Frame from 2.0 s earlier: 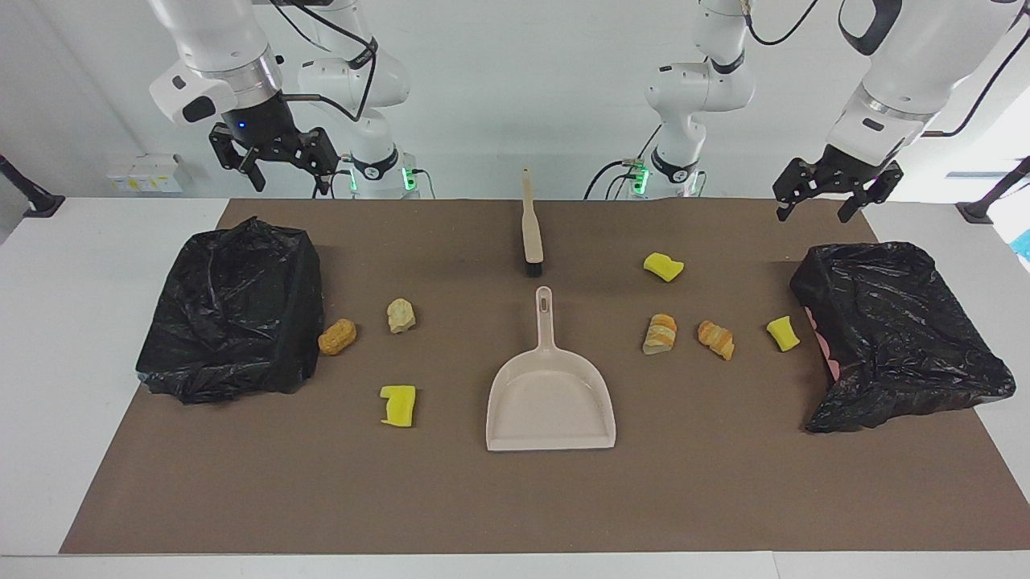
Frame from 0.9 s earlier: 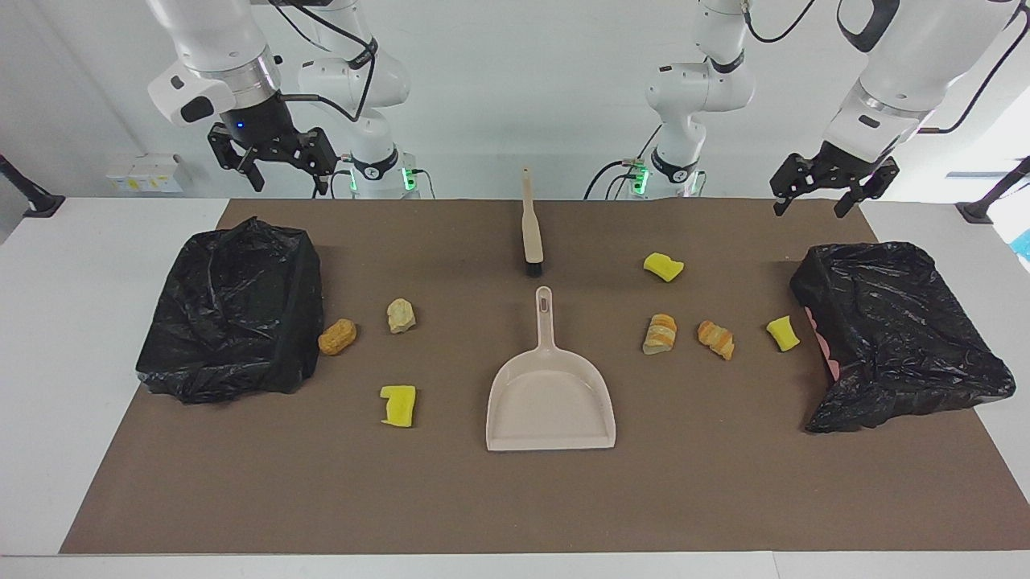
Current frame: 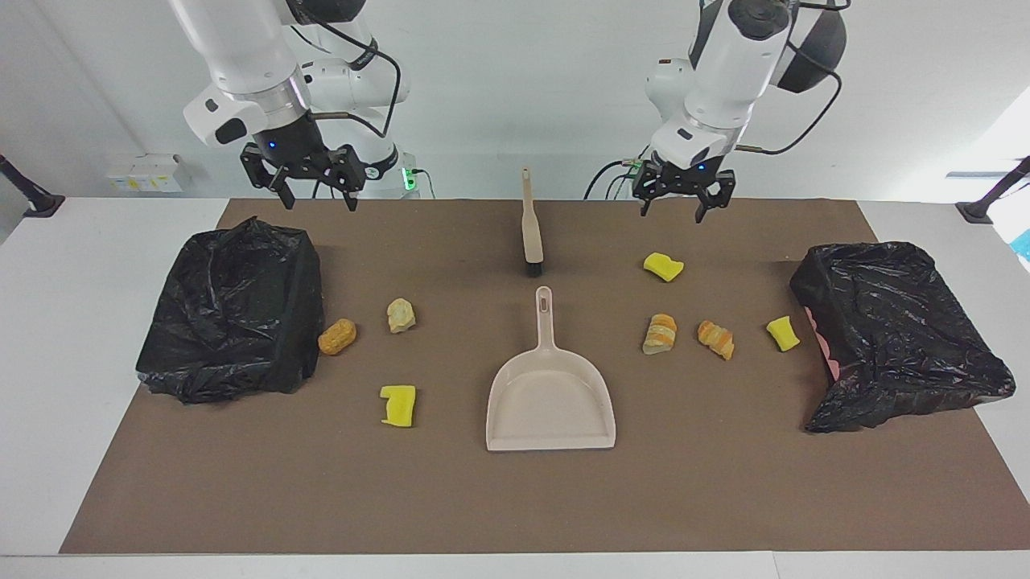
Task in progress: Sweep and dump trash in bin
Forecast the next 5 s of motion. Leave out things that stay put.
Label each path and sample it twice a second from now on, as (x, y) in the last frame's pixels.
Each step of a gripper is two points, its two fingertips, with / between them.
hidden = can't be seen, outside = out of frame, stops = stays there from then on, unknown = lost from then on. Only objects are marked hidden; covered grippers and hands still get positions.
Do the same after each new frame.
beige dustpan: (549, 386) (549, 386) (549, 386) (549, 386) (549, 386) (549, 386) (549, 386) (548, 387) (545, 391) (548, 379) (547, 358)
beige hand brush with black bristles: (531, 227) (531, 227) (531, 227) hidden hidden hidden hidden hidden hidden hidden (603, 268)
robot's left gripper: (646, 213)/(696, 219) (583, 196)/(628, 201) (530, 188)/(569, 192) (514, 187)/(550, 191) (506, 197)/(541, 201) (504, 197)/(539, 201) (511, 201)/(530, 203) (525, 208)/(536, 209) (530, 208)/(541, 208) (542, 212)/(552, 211) (574, 234)/(585, 232)
robot's right gripper: (294, 205)/(352, 207) (356, 271)/(415, 270) (413, 295)/(469, 297) (473, 310)/(525, 313) (516, 303)/(565, 303) (524, 301)/(567, 301) (523, 305)/(559, 304) (532, 308)/(549, 308) (533, 310)/(548, 309) (502, 290)/(518, 286) (476, 292)/(488, 282)

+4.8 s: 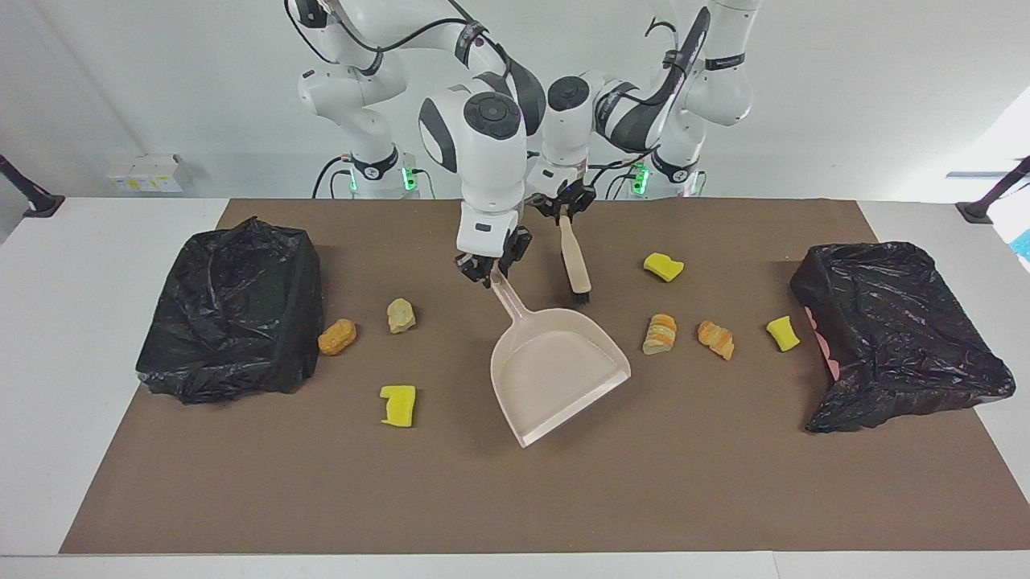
beige dustpan: (554, 363) (539, 352) (528, 343) (525, 339) (521, 336) stops
beige hand brush with black bristles: (573, 254) (642, 286) (702, 302) (749, 294) (774, 291) (724, 294) (727, 295) (753, 298) (729, 308) (667, 305) (613, 310)
small yellow sponge piece: (782, 333) (782, 333) (782, 333) (782, 333) (779, 335) (738, 339) (721, 343) (723, 344) (716, 350) (654, 348) (591, 358)
striped bread piece: (660, 333) (660, 333) (660, 333) (660, 333) (660, 333) (655, 333) (653, 333) (653, 333) (653, 333) (610, 316) (584, 307)
golden croissant piece: (715, 338) (715, 338) (715, 338) (715, 338) (714, 338) (694, 340) (686, 341) (686, 341) (686, 341) (637, 327) (586, 323)
robot's left gripper: (555, 223)/(566, 221) (610, 253)/(621, 251) (688, 267)/(700, 263) (744, 251)/(756, 246) (748, 254)/(760, 250) (688, 256)/(700, 254) (698, 256)/(710, 254) (751, 258)/(763, 257) (715, 272)/(727, 271) (651, 270)/(662, 269) (580, 268)/(590, 268)
robot's right gripper: (487, 285)/(502, 278) (450, 305)/(460, 293) (438, 314)/(442, 299) (442, 311)/(445, 297) (446, 322)/(447, 309) stops

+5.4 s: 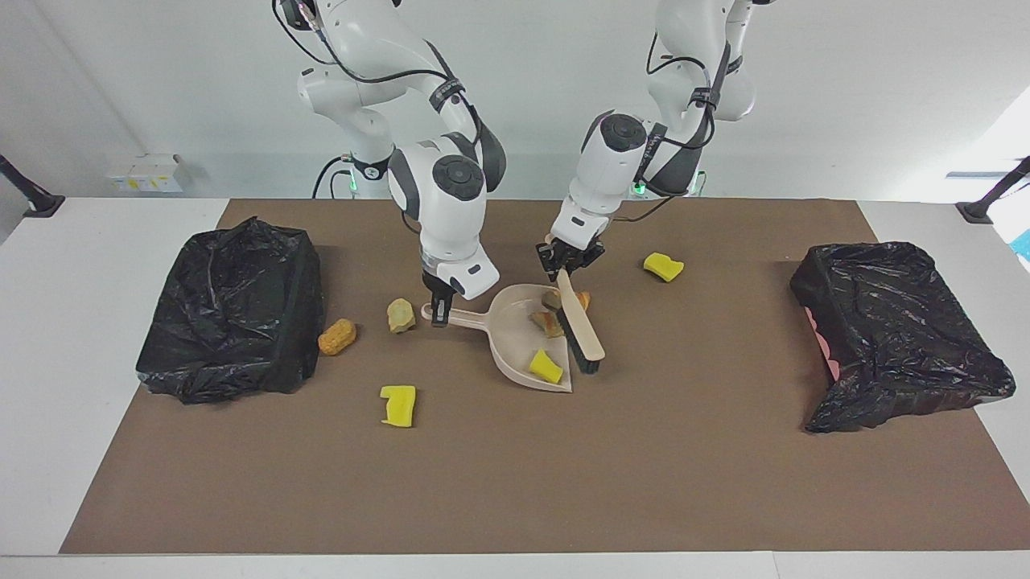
beige dustpan: (515, 335) (512, 333) (515, 325) (517, 323) (517, 323) (517, 323) (517, 323) (515, 324) (508, 329) (497, 340) (453, 322)
beige hand brush with black bristles: (575, 315) (603, 282) (647, 244) (657, 233) (641, 262) (606, 291) (564, 297) (563, 300) (589, 293) (601, 288) (576, 263)
yellow sponge piece: (663, 265) (663, 265) (663, 265) (661, 271) (646, 298) (607, 332) (556, 336) (549, 342) (553, 348) (544, 362) (495, 343)
small yellow sponge piece: (546, 367) (542, 365) (547, 356) (549, 352) (549, 352) (549, 352) (541, 353) (528, 355) (521, 361) (507, 373) (456, 355)
striped bread piece: (566, 301) (563, 299) (565, 293) (565, 291) (565, 291) (559, 292) (530, 297) (522, 302) (524, 307) (519, 316) (479, 299)
golden croissant piece: (549, 322) (549, 322) (546, 314) (546, 312) (546, 312) (542, 314) (523, 324) (516, 330) (511, 334) (500, 346) (454, 328)
robot's left gripper: (552, 280)/(563, 279) (570, 256)/(580, 251) (610, 219)/(618, 211) (623, 210)/(630, 203) (607, 243)/(614, 237) (575, 269)/(584, 265) (531, 271)/(541, 269) (532, 273)/(543, 271) (564, 259)/(575, 256) (579, 253)/(590, 251) (557, 226)/(568, 225)
robot's right gripper: (439, 325)/(440, 312) (434, 327)/(436, 314) (437, 327)/(437, 313) (439, 325)/(439, 312) (439, 325)/(439, 312) (439, 325)/(439, 312) (439, 325)/(439, 312) (438, 326)/(438, 312) (428, 328)/(429, 314) (413, 336)/(416, 322) (361, 318)/(366, 304)

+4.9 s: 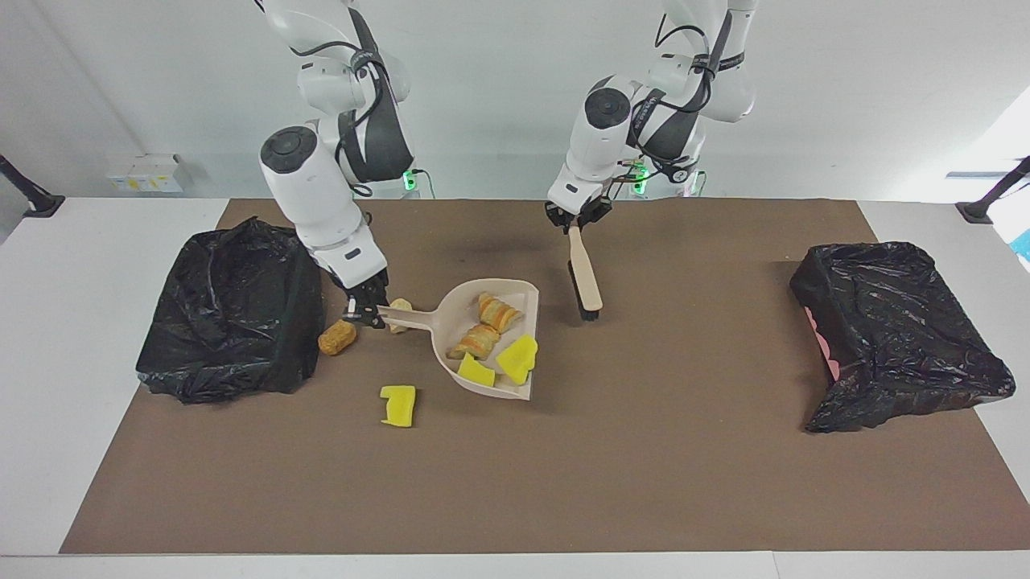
beige dustpan: (473, 336) (406, 288) (314, 247) (243, 225) (222, 229) (206, 240) (195, 248) (195, 254) (199, 253) (194, 242) (185, 224)
beige hand brush with black bristles: (583, 267) (561, 254) stops
yellow sponge piece: (517, 359) (445, 305) (341, 258) (268, 237) (247, 243) (232, 254) (223, 265) (230, 276) (249, 286) (259, 290) (259, 289)
small yellow sponge piece: (476, 370) (409, 320) (316, 277) (240, 253) (222, 258) (206, 267) (197, 279) (199, 286) (209, 289) (210, 283) (211, 271)
striped bread piece: (499, 312) (433, 267) (342, 229) (275, 208) (252, 213) (235, 222) (227, 232) (234, 240) (254, 246) (263, 247) (262, 245)
golden croissant piece: (473, 341) (409, 296) (318, 253) (243, 232) (222, 237) (204, 244) (193, 254) (200, 261) (223, 265) (235, 265) (238, 264)
robot's left gripper: (565, 233)/(576, 232) (547, 225)/(558, 224) (551, 234)/(588, 228) (593, 256)/(630, 247) (673, 266)/(716, 262) (727, 251)/(775, 253) (774, 233)/(827, 235) stops
robot's right gripper: (380, 326)/(385, 312) (310, 286)/(315, 272) (220, 255)/(226, 243) (146, 222)/(154, 210) (117, 218)/(125, 206) (99, 220)/(106, 208) (86, 222)/(94, 209) (85, 212)/(95, 200) (99, 209)/(107, 196) (94, 193)/(102, 180) (82, 176)/(90, 162)

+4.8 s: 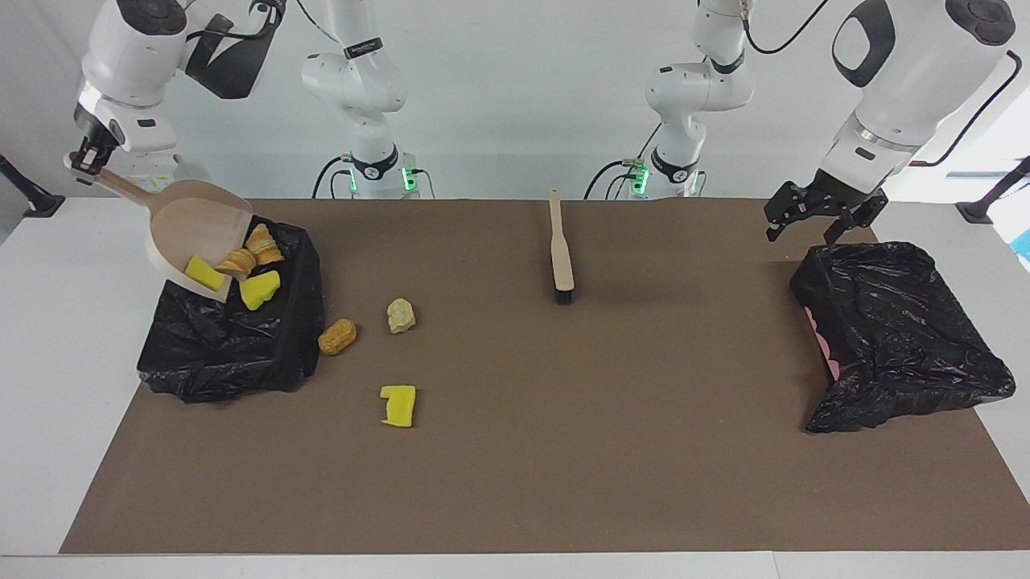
beige dustpan: (187, 230) (183, 216) (181, 204) (183, 198) (197, 200) (265, 241) (332, 297) (397, 360) (493, 392) (560, 411) (571, 410)
small yellow sponge piece: (204, 273) (219, 268) (232, 266) (237, 276) stops
robot's right gripper: (83, 180)/(91, 167) (89, 168)/(96, 154) (83, 145)/(90, 131) (88, 132)/(96, 119) (94, 126)/(104, 115) (165, 166)/(179, 157) (255, 218)/(272, 211) (342, 270)/(360, 265) (455, 299)/(473, 296) (537, 320)/(554, 320) (555, 323)/(571, 324)

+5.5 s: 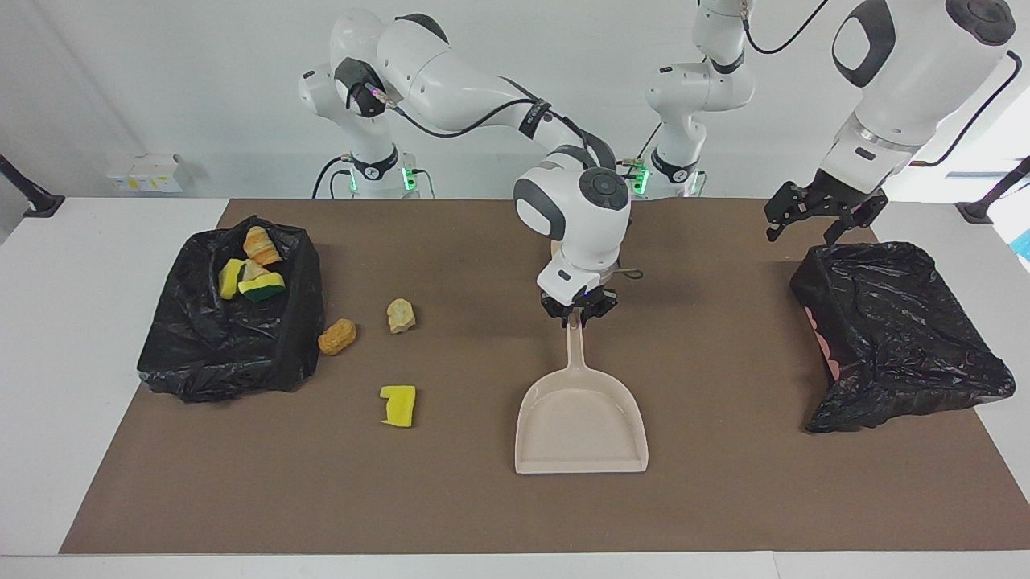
beige dustpan: (581, 407) (583, 405) (583, 405) (583, 405) (583, 405) (583, 405) (583, 405) (583, 405) (584, 406) (590, 408) (608, 405)
robot's left gripper: (774, 237)/(828, 239) (774, 237)/(828, 239) (774, 237)/(828, 239) (767, 235)/(821, 238) (704, 256)/(759, 260) (631, 315)/(682, 318) (576, 332)/(623, 336) (554, 335)/(598, 339) (565, 340)/(594, 342) (581, 342)/(596, 343) (620, 331)/(636, 334)
robot's right gripper: (565, 325)/(581, 325) (565, 325)/(585, 325) (561, 312)/(598, 312) (540, 239)/(581, 239) (528, 189)/(564, 188) (529, 181)/(561, 179) (540, 198)/(569, 195) (541, 200)/(565, 197) (541, 202)/(563, 200) (550, 202)/(560, 202) (543, 190)/(554, 191)

